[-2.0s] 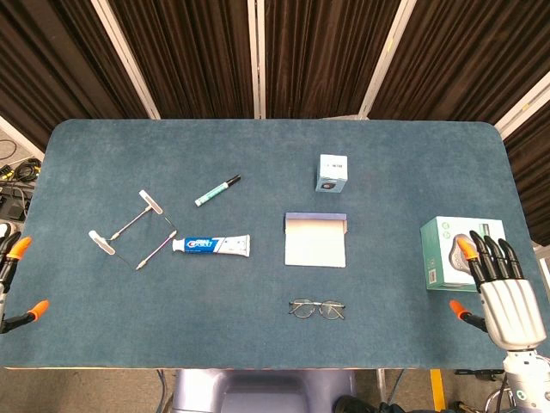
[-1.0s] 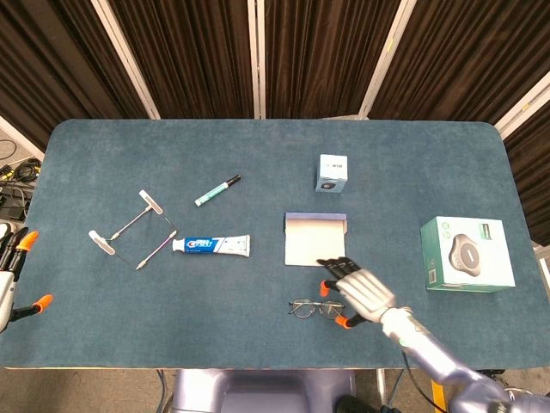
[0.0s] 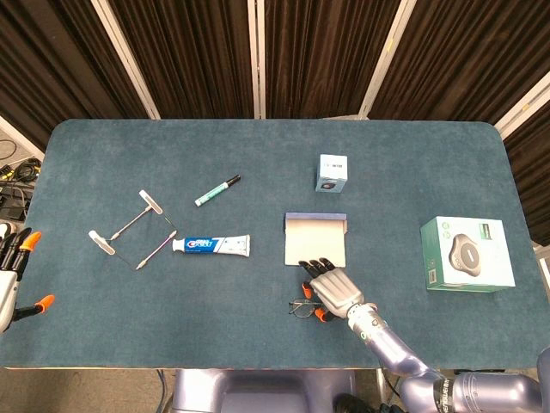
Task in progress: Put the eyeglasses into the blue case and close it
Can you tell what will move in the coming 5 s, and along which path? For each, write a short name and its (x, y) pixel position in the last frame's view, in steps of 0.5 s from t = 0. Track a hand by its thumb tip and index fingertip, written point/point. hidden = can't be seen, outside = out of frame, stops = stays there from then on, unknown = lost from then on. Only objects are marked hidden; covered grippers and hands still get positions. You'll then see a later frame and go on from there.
thin-framed eyeglasses: (317, 309) (317, 309) (317, 311) (318, 316) (315, 312) (307, 284) (311, 243) (319, 231) stops
left hand: (53, 296)/(40, 233) (53, 296)/(39, 232) (53, 296)/(40, 232) (54, 296)/(40, 232) (54, 295)/(40, 232) (53, 293)/(38, 229) (50, 289)/(33, 225) stops
right hand: (316, 311)/(308, 297) (318, 311)/(311, 298) (319, 314)/(314, 302) (316, 316)/(314, 308) (313, 311)/(312, 307) (307, 284)/(306, 280) (310, 244)/(309, 239) (319, 232)/(318, 228) (318, 230)/(315, 219) (314, 245)/(295, 197) (300, 243)/(280, 197)

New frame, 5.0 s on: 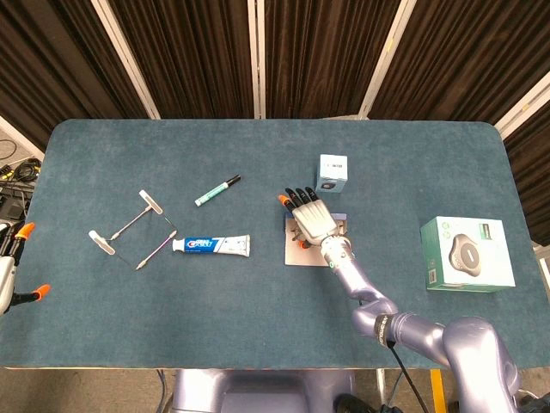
thin-framed eyeglasses: (319, 232) (320, 227) (320, 227) (320, 227) (320, 227) (320, 227) (319, 227) (318, 226) (315, 219) (314, 215) (314, 230)
blue glasses case: (315, 239) (316, 239) (316, 239) (316, 239) (316, 239) (316, 239) (316, 239) (315, 237) (312, 228) (311, 219) (311, 234)
left hand: (49, 286)/(33, 224) (49, 286)/(34, 224) (51, 287)/(38, 224) (55, 289)/(42, 227) stops
right hand: (300, 243)/(280, 197) (307, 232)/(290, 186) (311, 237)/(292, 192) (315, 258)/(293, 216) (317, 267)/(302, 240) (320, 268)/(304, 244) (320, 267)/(304, 246) (319, 266)/(303, 245) (318, 256)/(307, 237) (317, 238)/(308, 222) (322, 251)/(315, 238)

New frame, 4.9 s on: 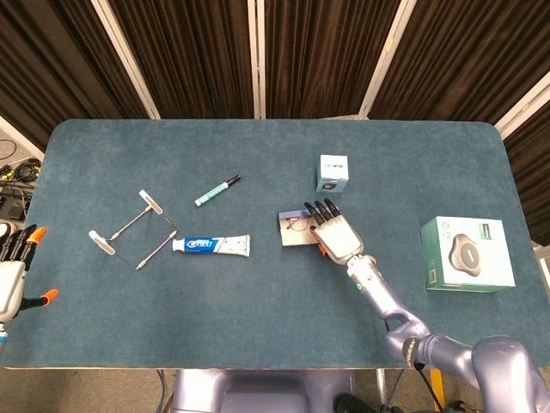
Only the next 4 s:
thin-framed eyeglasses: (312, 221) (319, 263) (315, 277) hidden hidden hidden hidden hidden hidden
blue glasses case: (309, 226) (316, 265) (310, 277) (310, 278) (309, 279) (310, 279) (314, 281) stops
right hand: (320, 244)/(313, 231) (331, 274)/(323, 264) (327, 281)/(314, 271) (320, 285)/(288, 252) (325, 288)/(286, 247) (329, 294)/(291, 260) (323, 295)/(296, 271) (327, 296)/(287, 261) (360, 278)/(329, 230)

